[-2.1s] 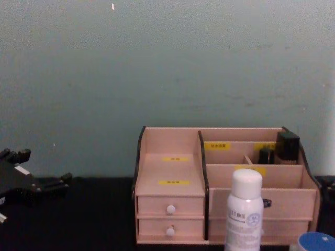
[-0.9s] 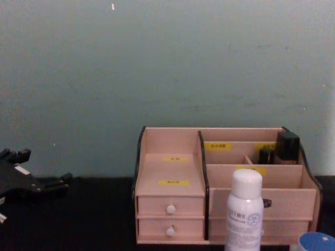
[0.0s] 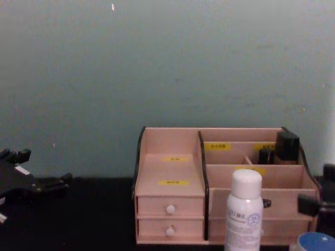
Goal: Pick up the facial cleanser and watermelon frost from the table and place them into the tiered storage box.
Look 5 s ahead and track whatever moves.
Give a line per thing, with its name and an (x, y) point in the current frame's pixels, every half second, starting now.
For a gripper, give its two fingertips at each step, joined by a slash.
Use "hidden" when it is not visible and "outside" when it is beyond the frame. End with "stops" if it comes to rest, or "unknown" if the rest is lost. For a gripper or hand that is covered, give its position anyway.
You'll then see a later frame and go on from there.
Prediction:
white spray bottle: (244, 220) (244, 220) (244, 220) (244, 220) (244, 220) (244, 220) (245, 219) (244, 218) (245, 176) (246, 119) (242, 109)
robot's right gripper: (303, 200)/(328, 169) (272, 226)/(295, 196) (251, 233)/(274, 205) (238, 232)/(261, 205) (228, 228)/(252, 202) (229, 227)/(253, 202) (234, 221)/(248, 206) (234, 221)/(248, 206) (235, 184)/(248, 172) (238, 108)/(255, 102) (232, 101)/(250, 96)

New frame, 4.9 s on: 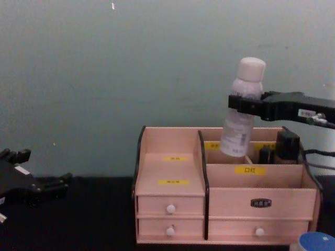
white spray bottle: (243, 107) (238, 114) (233, 128) (232, 138) (232, 142) (231, 145) stops
robot's right gripper: (234, 101)/(251, 96) (229, 108)/(246, 103) (224, 122)/(240, 118) (222, 135)/(239, 130) (222, 135)/(239, 130) (217, 136)/(245, 128) (228, 112)/(258, 103) (264, 109)/(294, 100) (306, 171)/outside (318, 223)/outside (315, 250)/outside

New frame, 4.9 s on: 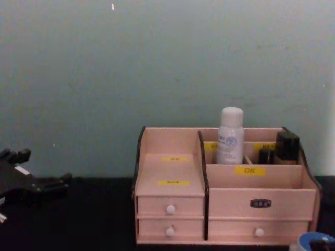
clear jar with blue lid: (314, 250) (314, 250) (314, 250) (314, 250) (313, 250) (312, 250) (295, 248) (241, 197) (218, 182) (196, 168) (177, 156)
robot's right gripper: (316, 246)/outside outside outside outside outside/(333, 242) outside/(332, 242) (295, 248)/(312, 228) (237, 192)/(255, 176) (199, 159)/(218, 146) (179, 150)/(198, 139) (170, 149)/(190, 140)

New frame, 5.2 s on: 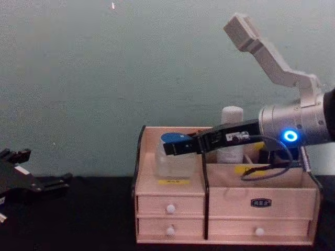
robot's right gripper: (168, 149)/(188, 140) (167, 151)/(187, 142) (167, 151)/(187, 142) (165, 151)/(189, 141) (164, 152)/(191, 140) (175, 112)/(205, 100) (241, 79)/(276, 68) (326, 102)/outside outside outside outside

